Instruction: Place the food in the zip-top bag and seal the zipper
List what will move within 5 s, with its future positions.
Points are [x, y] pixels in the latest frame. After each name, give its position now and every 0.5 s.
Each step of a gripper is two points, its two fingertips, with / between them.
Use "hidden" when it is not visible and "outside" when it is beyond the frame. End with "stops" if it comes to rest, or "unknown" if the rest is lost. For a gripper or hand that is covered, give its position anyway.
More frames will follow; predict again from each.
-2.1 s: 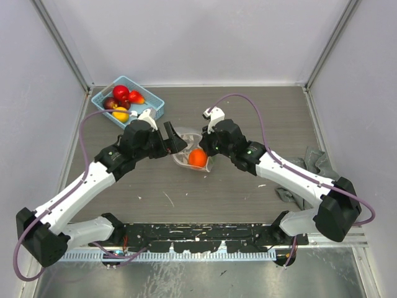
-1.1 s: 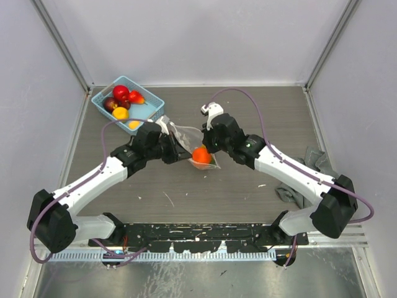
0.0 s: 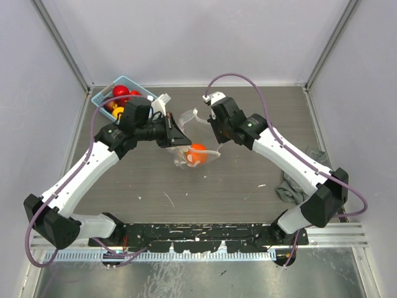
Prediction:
clear zip-top bag with white dots: [198, 142] [200, 141] [200, 144] [202, 145] [206, 147] [203, 145] stops
orange: [197, 154] [202, 155] [202, 156] [204, 155] [209, 156] [208, 157] [203, 156] [202, 156] [206, 157] [202, 160] [201, 161]
green-yellow mango: hidden hidden hidden hidden [222, 152] [217, 152] [206, 150] [203, 149] [206, 149] [206, 149] [202, 150]
robot's left gripper: [190, 143]/[191, 143] [191, 158]/[191, 157] [194, 154]/[195, 154] [191, 155]/[191, 155] [192, 152]/[192, 152] [192, 154]/[193, 154] [193, 152]/[193, 152] [190, 150]/[191, 150] [191, 157]/[192, 156] [192, 153]/[193, 152] [192, 152]/[192, 152]
robot's right gripper: [219, 134]/[219, 134] [221, 136]/[221, 136] [222, 134]/[222, 134] [221, 129]/[221, 129] [217, 130]/[218, 129] [211, 140]/[224, 135] [209, 161]/[220, 157] [216, 149]/[216, 149] [211, 144]/[211, 144] [213, 142]/[221, 138] [207, 142]/[215, 137]

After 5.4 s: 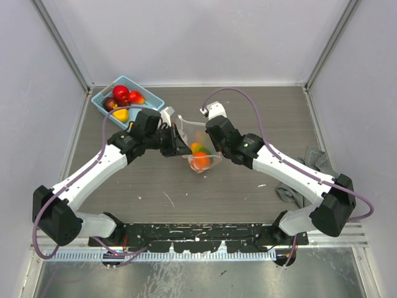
clear zip-top bag with white dots: [200, 143] [204, 142] [208, 142] [210, 143] [209, 143] [209, 144] [209, 143] [209, 143] [208, 144] stops
orange: [200, 161] [211, 156] [218, 154] [221, 154] [223, 155] [224, 155] [224, 155] [224, 155] [223, 155] [221, 155] [218, 156]
green-yellow mango: [200, 150] [212, 143] [218, 140] hidden hidden hidden hidden hidden hidden [219, 142] [217, 142]
yellow peach: [134, 125] hidden hidden hidden hidden [135, 125] [135, 125] [135, 126] [134, 123] [140, 128] [158, 136]
robot's left gripper: [190, 152]/[191, 152] [194, 152]/[195, 151] [187, 149]/[197, 145] [146, 133]/[162, 125] [129, 118]/[146, 110] [129, 122]/[146, 116] [129, 131]/[145, 126] [132, 131]/[144, 127] [129, 123]/[141, 118] [133, 129]/[146, 123] [152, 136]/[164, 133]
robot's right gripper: [220, 137]/[220, 137] [230, 131]/[230, 130] [233, 131]/[233, 131] [231, 130]/[231, 130] [229, 131]/[229, 131] [227, 133]/[227, 133] [226, 133]/[226, 133] [226, 133]/[226, 133] [225, 133]/[225, 133] [222, 133]/[222, 133] [219, 133]/[219, 133]

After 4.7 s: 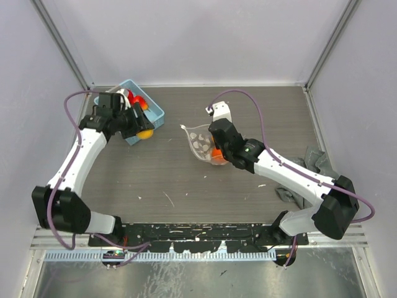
clear zip-top bag with white dots: [206, 144] [205, 145] [205, 147] [207, 148] [207, 149] [206, 149] [206, 149] [205, 148] [204, 148] [202, 148] [201, 151]
orange: [220, 155] [217, 156] [215, 157] [214, 158] [214, 158] [215, 158] [215, 158] [216, 158] [215, 159] [203, 165] [195, 170]
green-yellow mango: [219, 142] [216, 142] [214, 142] [213, 143] [213, 143] [212, 143] [212, 143] [212, 142] [211, 143] [203, 151] [200, 159]
yellow peach: [145, 132] [167, 139] [185, 142] [193, 146] [200, 151] [204, 156] [207, 159] [208, 158] [208, 158] [205, 160] [205, 163]
robot's left gripper: [141, 133]/[153, 127] [161, 139]/[173, 137] [184, 141]/[195, 145] [193, 141]/[205, 148] [192, 144]/[206, 151] [188, 142]/[206, 149] [174, 149]/[191, 150] [188, 165]/[199, 163] [199, 160]/[200, 159] [201, 149]/[201, 149] [196, 158]/[197, 158]
robot's right gripper: [221, 133]/[221, 133] [218, 134]/[218, 134] [214, 136]/[214, 136] [211, 138]/[211, 138] [210, 138]/[210, 138] [210, 139]/[210, 139] [210, 139]/[210, 139] [210, 139]/[210, 139] [210, 141]/[210, 141] [219, 138]/[219, 138] [218, 144]/[218, 144]

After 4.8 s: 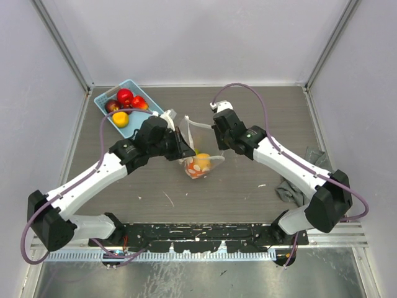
clear zip-top bag with white dots: [201, 148] [202, 152] [202, 148] [207, 147] [213, 145] [214, 144] [214, 144] [215, 144] [216, 142] stops
orange: [195, 169] [196, 170] [197, 168] [209, 166] [220, 160] [222, 159] [223, 158] [223, 157] [226, 155] stops
green-yellow mango: [197, 157] [202, 160] hidden [213, 152] [225, 148] [225, 146] [225, 145] [225, 144] [226, 141] hidden hidden
yellow peach: [202, 161] [207, 162] [207, 154] [208, 146] [215, 144] [215, 143] [215, 143] [215, 142] [216, 141] stops
robot's left gripper: [194, 153]/[195, 153] [197, 155]/[198, 155] [198, 154]/[199, 154] [200, 159]/[200, 159] [199, 157]/[200, 157] [192, 154]/[202, 152] [162, 137]/[179, 132] [128, 124]/[149, 118] [123, 119]/[145, 113] [111, 111]/[132, 105] [112, 112]/[132, 111]
robot's right gripper: [221, 141]/[221, 141] [216, 144]/[216, 144] [223, 139]/[223, 139] [218, 139]/[218, 139] [226, 131]/[226, 131] [228, 134]/[228, 134] [228, 132]/[228, 132] stops

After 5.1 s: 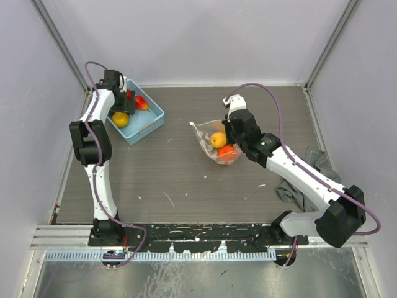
clear zip-top bag with white dots: [217, 141] [217, 142] [217, 142] [214, 143] [212, 145] [211, 147] [210, 149] [210, 149] [211, 149] [209, 150] [207, 150]
orange: [227, 153] [227, 153] [227, 154] [224, 156] [221, 158] [218, 160] [215, 161] stops
green-yellow mango: hidden hidden hidden [223, 143] [221, 144] [218, 146] [214, 147] [213, 147] [218, 148] [212, 148] [210, 148]
small tangerine: [221, 128] [221, 128] [221, 128] [218, 131] hidden hidden hidden hidden hidden [204, 145] [205, 145]
yellow peach: [218, 140] [218, 140] [218, 141] [214, 143] [211, 145] [208, 147] [206, 148] hidden [208, 145] [204, 149] [201, 152]
yellow lemon: [120, 119] [123, 124] [124, 119] [135, 123] [151, 133] [167, 141] [189, 143] [202, 143] [202, 146] [204, 157] [205, 161]
robot's left gripper: [113, 114]/[132, 114] [118, 122]/[133, 122] [119, 120]/[135, 118] [129, 120]/[143, 113] [148, 128]/[162, 124] [162, 131]/[176, 131] [189, 128]/[202, 135] [200, 134]/[215, 141] [195, 140]/[211, 148] [189, 141]/[208, 149] [175, 154]/[193, 154]
robot's right gripper: [229, 130]/[229, 130] [228, 131]/[228, 131] [228, 132]/[228, 132] [225, 131]/[226, 131] [223, 132]/[223, 132] [219, 135]/[219, 135] [216, 136]/[216, 136] [212, 137]/[213, 137] stops

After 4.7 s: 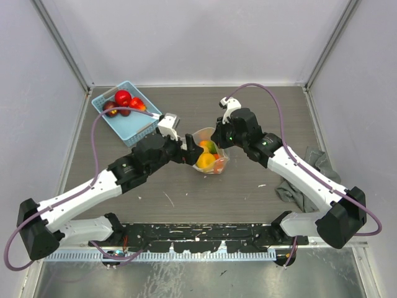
orange: [215, 163] [214, 163] [211, 167] [198, 171] [203, 170] [207, 169] [212, 163] [217, 161] [221, 160] stops
green-yellow mango: [210, 148] [210, 149] [207, 152] [201, 158] [207, 152] [211, 150] [215, 146] [218, 144] stops
small tangerine: [204, 145] [203, 146] [199, 147] hidden hidden hidden [203, 141] [208, 141] [212, 140] stops
yellow peach: [202, 151] [201, 152] [199, 153] [185, 157] [189, 157] [193, 156] [199, 150] [204, 148] [207, 148] stops
yellow lemon: [205, 161] [205, 161] [205, 160] [190, 154] [194, 154] [196, 153] hidden hidden hidden hidden hidden
robot's left gripper: [183, 142]/[203, 148] [178, 156]/[193, 156] [192, 159]/[193, 159] [194, 144]/[195, 144] [195, 149]/[195, 149] [196, 150]/[197, 150] [195, 148]/[196, 148] [185, 146]/[197, 146] [154, 124]/[174, 120] [111, 112]/[131, 103] [97, 101]/[117, 95]
robot's right gripper: [212, 138]/[212, 138] [212, 138]/[212, 138] [212, 139]/[212, 139] [219, 135]/[219, 135] [224, 135]/[225, 135] [227, 134]/[227, 134] [228, 129]/[228, 129] [226, 131]/[226, 131] [224, 131]/[224, 131] [223, 132]/[223, 132] [220, 136]/[220, 136]

